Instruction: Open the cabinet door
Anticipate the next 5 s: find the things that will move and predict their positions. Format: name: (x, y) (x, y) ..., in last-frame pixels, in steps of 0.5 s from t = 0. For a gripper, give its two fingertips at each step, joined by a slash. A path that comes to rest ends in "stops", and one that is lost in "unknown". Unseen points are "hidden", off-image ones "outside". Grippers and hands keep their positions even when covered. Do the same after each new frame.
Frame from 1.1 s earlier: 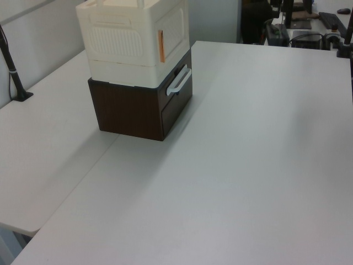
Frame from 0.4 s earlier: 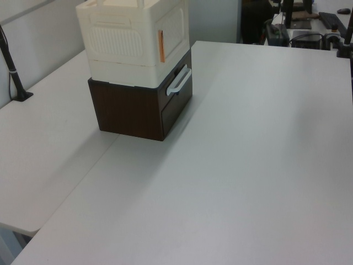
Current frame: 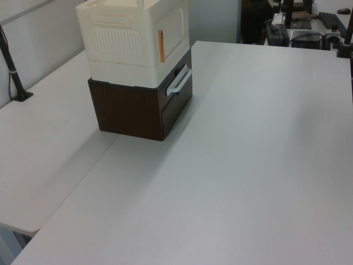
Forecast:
cream cabinet door with orange handle: (171, 34) (171, 34) (171, 34) (171, 34) (171, 34) (171, 34) (171, 34) (171, 34) (171, 34) (174, 34) (182, 34)
gripper: (287, 5)/(277, 13) (286, 7)/(277, 14) (280, 14)/(271, 21) (273, 18)/(265, 24) (230, 13)/(222, 16) (205, 25)/(196, 31) (183, 41)/(171, 49) (172, 45)/(162, 51) (166, 51)/(161, 53) (164, 52)/(162, 53) (186, 52)/(184, 54)

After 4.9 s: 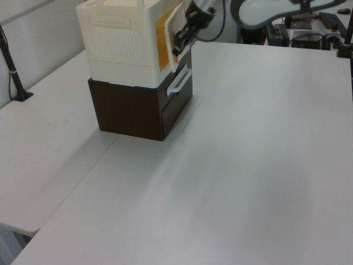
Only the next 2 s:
cream cabinet door with orange handle: (177, 35) (200, 33) (211, 30) stops
gripper: (179, 52)/(177, 54) (230, 51)/(226, 57) (255, 39)/(248, 50) (269, 27)/(262, 37) (280, 17)/(272, 26)

